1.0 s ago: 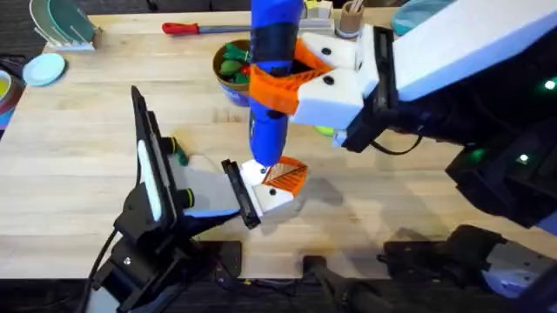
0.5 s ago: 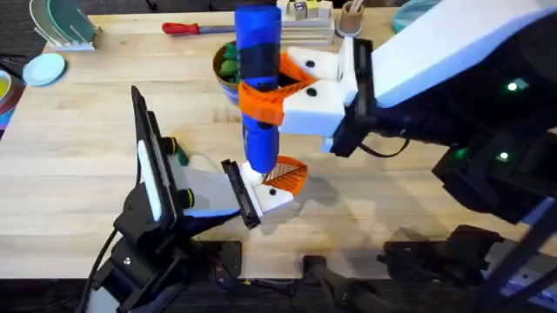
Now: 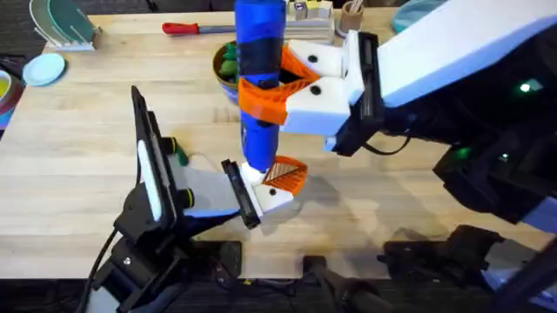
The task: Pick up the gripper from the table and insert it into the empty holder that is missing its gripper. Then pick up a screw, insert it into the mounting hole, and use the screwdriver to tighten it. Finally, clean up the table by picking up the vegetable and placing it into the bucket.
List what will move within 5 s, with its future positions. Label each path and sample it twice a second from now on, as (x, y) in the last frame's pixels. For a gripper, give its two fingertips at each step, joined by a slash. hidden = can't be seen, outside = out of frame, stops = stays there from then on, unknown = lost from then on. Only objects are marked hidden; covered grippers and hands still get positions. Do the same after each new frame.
blue electric screwdriver: (260, 83) (260, 84) (260, 86) (268, 81) (278, 74) (301, 67) (342, 56) hidden hidden hidden (383, 78)
left gripper: (305, 165)/(307, 169) (305, 165)/(307, 169) (305, 165)/(307, 169) (305, 165)/(307, 169) (305, 165)/(307, 169) (305, 165)/(307, 169) (305, 165)/(307, 169) (305, 165)/(307, 169) (303, 162)/(310, 173) (294, 151)/(313, 177) (277, 136)/(311, 170)
right gripper: (239, 92)/(251, 68) (241, 97)/(251, 71) (240, 98)/(251, 74) (247, 92)/(259, 68) (257, 85)/(270, 61) (281, 73)/(295, 51) (360, 48)/(370, 38) (405, 63)/(409, 55) (398, 76)/(400, 64) (387, 77)/(389, 62) (374, 83)/(379, 70)

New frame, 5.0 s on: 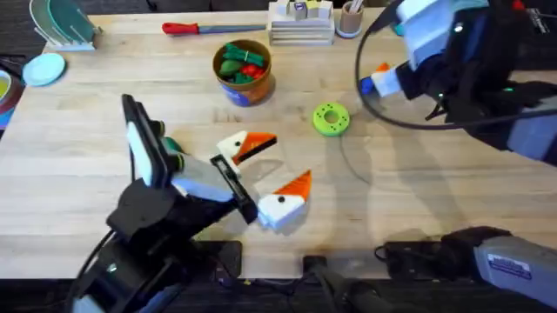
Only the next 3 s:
blue electric screwdriver: (383, 78) hidden (372, 85) stops
green toy cucumber: (175, 151) (175, 151) hidden (175, 151) (175, 151) (175, 155) (203, 51)
left gripper: (277, 136)/(311, 170) (198, 110)/(253, 121) (198, 97)/(259, 117) (189, 123)/(143, 160) (191, 133)/(156, 165) (182, 145)/(166, 156) (208, 34)/(193, 43)
right gripper: (374, 83)/(379, 70) (363, 89)/(366, 78) (364, 84)/(367, 75) stops

